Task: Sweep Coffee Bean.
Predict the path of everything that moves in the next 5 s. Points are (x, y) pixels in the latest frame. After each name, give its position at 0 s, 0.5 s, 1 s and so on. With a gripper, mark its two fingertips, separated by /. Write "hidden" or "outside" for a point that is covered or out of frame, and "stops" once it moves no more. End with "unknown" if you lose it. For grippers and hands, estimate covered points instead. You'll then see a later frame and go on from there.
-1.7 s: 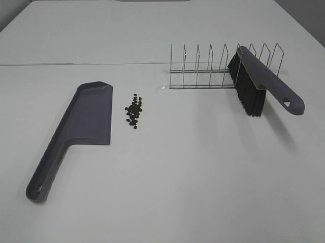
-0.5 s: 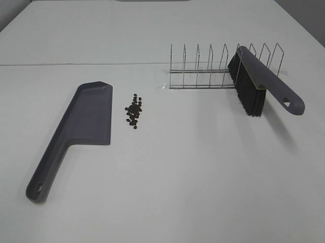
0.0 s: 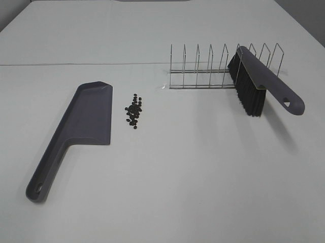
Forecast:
left gripper: outside outside outside outside outside outside outside (0, 105)/(12, 104) (6, 126)/(27, 125) (13, 152)/(46, 151) (28, 160)/(61, 160)

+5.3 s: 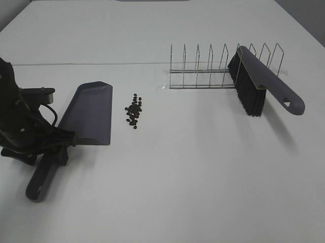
dark gray dustpan: (76, 131) (74, 130) (72, 130) (63, 107) (62, 106) (62, 107) (62, 107) (61, 108) (61, 110) (61, 115) (62, 117)
gray brush with black bristles: (261, 83) (261, 83) (261, 83) (261, 83) (261, 83) (261, 83) (261, 83) (261, 83) (261, 83) (261, 83) (267, 78)
left gripper: (32, 165)/(64, 165) (40, 164)/(58, 165) (41, 164)/(57, 165) (30, 142)/(46, 143) (29, 141)/(45, 142) (28, 141)/(44, 142) (28, 141)/(44, 142) (27, 141)/(43, 142) stops
right gripper: outside outside outside outside outside outside (289, 27)/(316, 28) (254, 52)/(277, 49) (250, 71)/(273, 69) (247, 78)/(264, 76) (251, 78)/(266, 75)

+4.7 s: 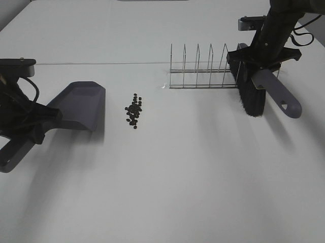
dark gray dustpan: (61, 117) (63, 118) (64, 118) (69, 123) (76, 132) (78, 132) stops
gray brush with black bristles: (261, 83) (270, 76) (279, 69) (269, 79) (233, 108) (208, 115) (160, 120) (134, 104) (144, 79) (202, 74) (259, 69)
coffee beans: (134, 110) (134, 110) (134, 110) (134, 110) (134, 110) (134, 110) (134, 110) hidden (77, 128) stops
left gripper: (24, 142)/(41, 144) (26, 143)/(42, 145) (28, 144)/(44, 146) (34, 152)/(50, 153) (45, 165)/(61, 167) (48, 166)/(64, 168) stops
right gripper: (246, 81)/(261, 78) (253, 77)/(269, 74) (260, 73)/(277, 70) (247, 83)/(263, 79) (210, 108)/(225, 104) (188, 116)/(203, 111) (141, 121)/(155, 116) (114, 106)/(130, 101) (125, 81)/(142, 76) (183, 77)/(199, 73) (240, 73)/(257, 69)

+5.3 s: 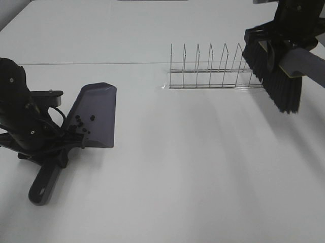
dark gray dustpan: (79, 132) (81, 116) (81, 117) (83, 118) (84, 120) stops
gray brush with black bristles: (289, 66) (289, 91) (281, 96) (278, 95) (276, 93) (273, 83) (270, 81) (271, 80) (280, 78) (284, 89) (280, 96)
coffee beans: (78, 128) (79, 111) (80, 112) (81, 113) (83, 114) stops
left gripper: (48, 166)/(64, 168) (50, 149)/(66, 151) (50, 149)/(66, 151) (51, 148)/(67, 150) (52, 146)/(69, 148) (53, 146)/(69, 148) (53, 146)/(69, 148) stops
right gripper: (271, 71)/(288, 67) (271, 94)/(287, 90) (263, 99)/(279, 95) (261, 96)/(277, 93) (259, 94)/(275, 91) (257, 83)/(272, 80) (254, 81)/(270, 78) (255, 80)/(270, 77) (263, 78)/(279, 75) (267, 93)/(283, 89) (263, 100)/(278, 96)

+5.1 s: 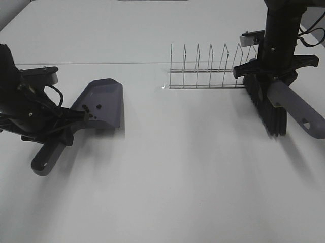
gray brush with black bristles: (279, 97) (274, 90) (268, 84) (275, 90) (280, 96) (279, 101) (273, 97) (275, 96) (268, 88) (265, 85) (263, 83)
right gripper: (262, 101)/(278, 97) (258, 91)/(273, 88) (253, 85)/(268, 82) (259, 90)/(274, 87) (263, 97)/(279, 94) (262, 103)/(278, 99) (256, 99)/(272, 96) (257, 98)/(273, 95) (252, 90)/(267, 87) (249, 86)/(264, 83) (248, 84)/(263, 81)

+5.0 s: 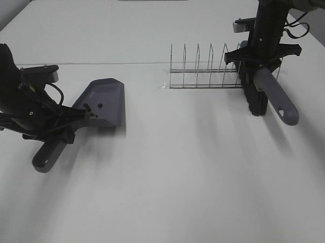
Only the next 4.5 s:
dark gray dustpan: (86, 116) (86, 116) (87, 116) (94, 111) (113, 118) (114, 124) (116, 127) stops
coffee beans: (85, 111) (85, 111) (86, 111) (94, 107) (111, 112) (112, 119) (114, 122) stops
left gripper: (55, 142)/(72, 144) (55, 142)/(72, 144) (56, 141)/(72, 143) (63, 134)/(79, 136) (83, 144)/(99, 146) (84, 151)/(102, 151) (74, 135)/(98, 133) (56, 88)/(84, 88) outside outside
right gripper: (248, 84)/(263, 81) (246, 83)/(260, 81) (245, 77)/(262, 75) (244, 69)/(280, 68) (245, 48)/(283, 46) (244, 32)/(284, 32) (247, 19)/(290, 21) (254, 19)/(301, 21) (290, 85)/(317, 88) (324, 158)/(324, 162)

